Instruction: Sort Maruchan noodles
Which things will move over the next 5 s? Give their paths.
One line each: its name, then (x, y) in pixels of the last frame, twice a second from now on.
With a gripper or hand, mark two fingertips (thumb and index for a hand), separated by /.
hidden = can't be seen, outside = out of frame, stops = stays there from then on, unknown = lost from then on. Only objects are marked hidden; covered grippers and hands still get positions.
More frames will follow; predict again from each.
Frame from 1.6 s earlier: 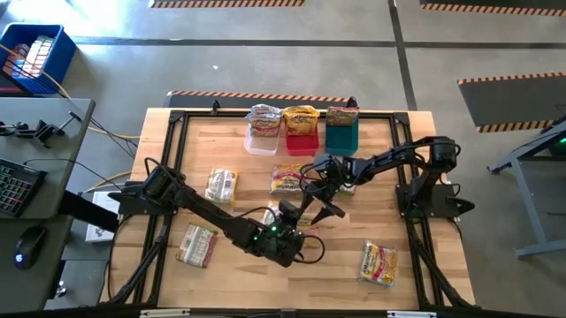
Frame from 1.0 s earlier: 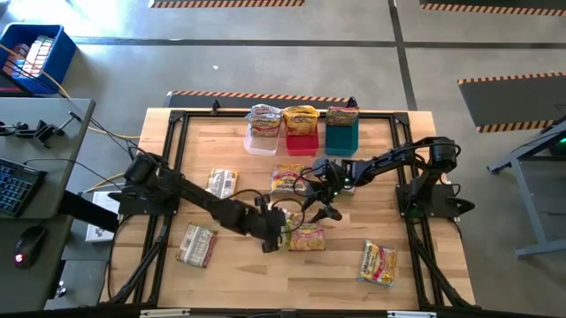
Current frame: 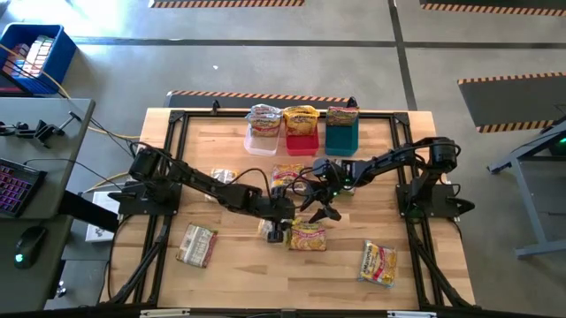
pink and yellow noodle packet: (307, 237) (310, 235) (313, 234) (315, 232) (309, 226) (310, 200) (325, 147) (341, 118) stops
human hand: outside outside outside outside outside outside outside (401, 309)/(389, 290) (397, 309)/(386, 289) (393, 307)/(382, 286) (389, 306)/(376, 283)
robot's left gripper: (294, 213)/(293, 224) (295, 216)/(294, 224) (298, 219)/(298, 219) (302, 212)/(302, 212) (301, 207)/(301, 207) (287, 201)/(287, 203) (268, 191)/(268, 191) (267, 182)/(267, 182) stops
robot's right gripper: (309, 223)/(301, 212) (309, 223)/(301, 212) (312, 223)/(308, 212) (312, 230)/(307, 220) (308, 227)/(307, 221) (311, 222)/(310, 218) (329, 155)/(329, 149) (346, 122)/(346, 117) (343, 125)/(343, 121) (341, 125)/(341, 120) (340, 126)/(340, 117)

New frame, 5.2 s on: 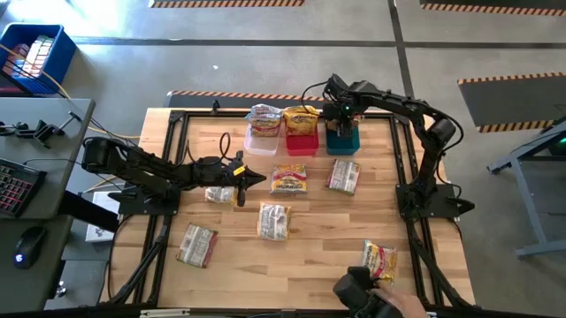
robot's left gripper: (267, 178)/(267, 178) (266, 180)/(266, 180) (266, 180)/(266, 180) (266, 183)/(266, 183) (266, 181)/(266, 181) (269, 190)/(269, 190) (279, 199)/(279, 200) (274, 222)/(274, 228) (262, 227)/(262, 237) (263, 224)/(262, 234) (265, 224)/(265, 225)
robot's right gripper: (339, 126)/(339, 116) (341, 118)/(342, 108) (336, 118)/(336, 115) (332, 117)/(332, 115) (327, 115)/(328, 110) (324, 133)/(324, 132) (326, 170)/(326, 170) (325, 175)/(325, 174) (325, 180)/(326, 171) (325, 183)/(326, 172) (324, 194)/(323, 182)

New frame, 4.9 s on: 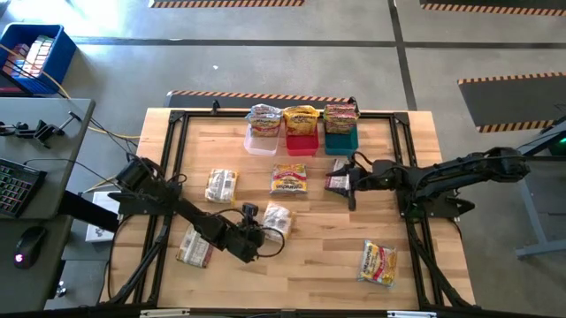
yellow noodle packet: (278, 222) (280, 214) (282, 206) (285, 195) (287, 183) (285, 179) (291, 178) (292, 183) stops
robot's left gripper: (262, 226)/(262, 226) (273, 217)/(273, 217) (278, 193)/(278, 193) (281, 170)/(281, 170) (285, 173)/(285, 173) (276, 179)/(277, 184) (246, 175)/(246, 180) (264, 188)/(264, 195) (281, 188)/(280, 202) stops
robot's right gripper: (324, 188)/(324, 177) (320, 210)/(318, 194) (303, 210)/(305, 193) (289, 197)/(297, 182) (283, 186)/(290, 173) (284, 183)/(287, 178) (296, 181)/(297, 175) (297, 189)/(297, 182) stops

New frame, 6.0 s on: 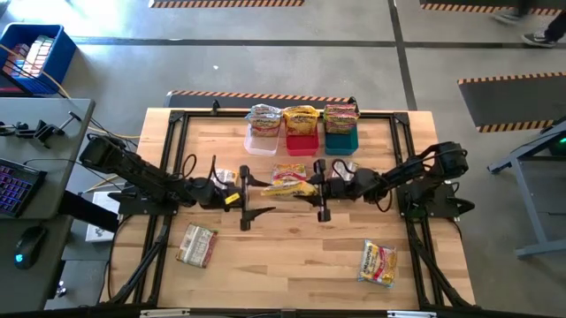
yellow noodle packet: (289, 189) (289, 190) (290, 191) (291, 193) (290, 187) (285, 179) (284, 177) (283, 177) (282, 177) (281, 173) (286, 158)
robot's left gripper: (276, 187)/(276, 208) (276, 187)/(277, 207) (279, 191)/(278, 206) (287, 192)/(287, 205) (286, 191)/(286, 198) (278, 177)/(280, 183) (277, 179)/(278, 185) (277, 179)/(278, 185) (278, 180)/(279, 186) (277, 175)/(279, 182) (267, 167)/(269, 176)
robot's right gripper: (295, 194)/(294, 187) (295, 194)/(294, 187) (295, 196)/(295, 189) (295, 196)/(294, 189) (292, 193)/(294, 178) (298, 185)/(300, 170) (290, 185)/(290, 170) (286, 184)/(285, 164) (287, 185)/(284, 168) (285, 182)/(284, 172) (288, 167)/(287, 161)

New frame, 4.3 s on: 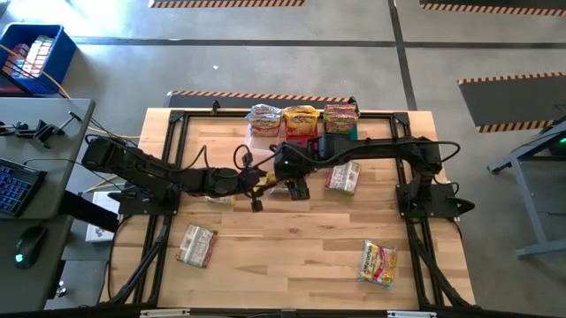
yellow noodle packet: (282, 174) (280, 171) (294, 138) (300, 125) (300, 127) (301, 126) (300, 127) (297, 126) (297, 128) stops
human hand: outside outside outside (339, 314)/(332, 299) (338, 311)/(329, 294) (339, 310)/(332, 293) (336, 308)/(327, 290) (335, 307)/(326, 287) (333, 306)/(325, 284) (333, 309)/(326, 289) (334, 314)/(332, 295)
robot's left gripper: (277, 176)/(279, 182) (274, 170)/(277, 179) (258, 167)/(259, 174) stops
robot's right gripper: (286, 184)/(284, 170) (286, 176)/(284, 171) (299, 144)/(298, 138) (303, 126)/(302, 122) (301, 129)/(300, 125) (306, 128)/(306, 124) (303, 130)/(302, 125) (300, 128)/(300, 122) (298, 127)/(299, 117) (297, 130)/(298, 119) (303, 123)/(304, 111)

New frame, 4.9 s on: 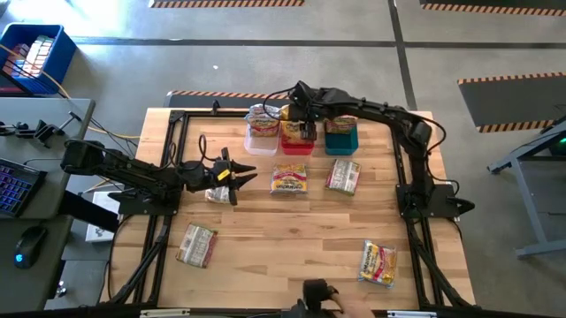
robot's left gripper: (257, 169)/(258, 174) (256, 171)/(258, 176) (258, 176)/(258, 181) (274, 189)/(275, 195) (273, 183)/(274, 190) (274, 184)/(275, 191) (280, 197)/(280, 197) (280, 197)/(280, 199) (279, 187)/(282, 195) (283, 186)/(287, 195) (285, 189)/(286, 190)
robot's right gripper: (302, 124)/(303, 113) (305, 122)/(305, 121) (307, 138)/(307, 138) (323, 163)/(323, 163) (324, 170)/(324, 170) (324, 171)/(324, 171) (324, 181)/(324, 181) (325, 186)/(326, 179) stops

